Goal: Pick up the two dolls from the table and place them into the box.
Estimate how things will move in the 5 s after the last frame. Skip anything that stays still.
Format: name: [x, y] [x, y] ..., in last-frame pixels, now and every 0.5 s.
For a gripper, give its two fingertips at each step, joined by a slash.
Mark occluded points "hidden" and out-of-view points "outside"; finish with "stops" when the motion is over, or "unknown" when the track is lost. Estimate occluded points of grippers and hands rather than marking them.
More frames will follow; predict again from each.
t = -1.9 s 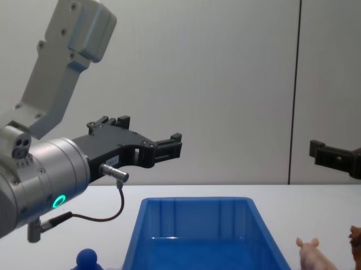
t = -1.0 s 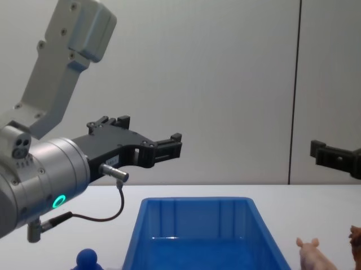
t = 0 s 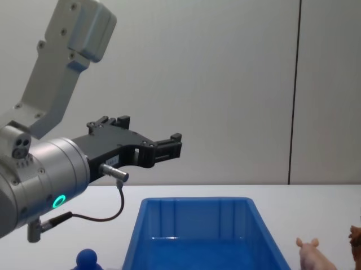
brown toy lion: [358, 250] [358, 250] [358, 250] [355, 240] [349, 217] [322, 188] [258, 199] [216, 251] [219, 255] [223, 258] [224, 259]
robot's right gripper: outside [358, 255]/outside outside outside outside [328, 205]/[341, 200] [255, 187]/[267, 182] [197, 198]/[225, 188] [216, 190]/[258, 174] [265, 200]/[308, 186] [289, 235]/[334, 222]

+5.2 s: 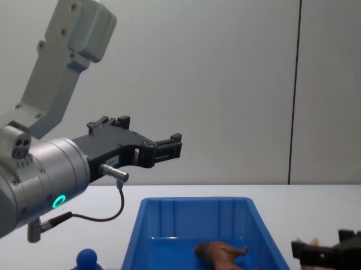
pink toy pig: [317, 260] [317, 260] [312, 255] [301, 219] [265, 185] [234, 185] [229, 215] [224, 245] [222, 251] stops
robot's left gripper: [127, 123]/[175, 141] [127, 123]/[175, 141] [127, 123]/[175, 141] [127, 123]/[175, 141] [127, 123]/[175, 141] [127, 123]/[175, 141] [127, 123]/[175, 141] [127, 123]/[175, 141] [124, 124]/[172, 142] [83, 134]/[131, 153] [55, 173]/[103, 192]
robot's right gripper: [293, 250]/[338, 238] outside/[330, 268] outside [299, 238]/[317, 233] [257, 180]/[273, 175] [212, 188]/[237, 181] [211, 192]/[252, 180] [261, 185]/[303, 171] [299, 189]/[341, 175] [310, 191]/[352, 176] [313, 191]/[356, 176]

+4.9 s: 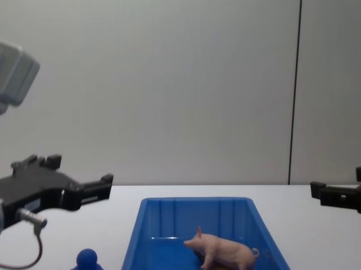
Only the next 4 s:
pink toy pig: [222, 251] [222, 251] [222, 251] [222, 251] [222, 251] [222, 251] [222, 251] [216, 252] [207, 253]
blue round-headed toy: [87, 264] [87, 264] [87, 264] [87, 264] [90, 239] [93, 207] [120, 174] [161, 192] [162, 243]
robot's left gripper: [57, 164]/[106, 183] [55, 207]/[101, 227] [60, 242]/[104, 263] [69, 254]/outside [81, 261]/outside [77, 227]/[94, 237] [116, 169]/[129, 177] [174, 150]/[202, 165] [187, 136]/[228, 157]

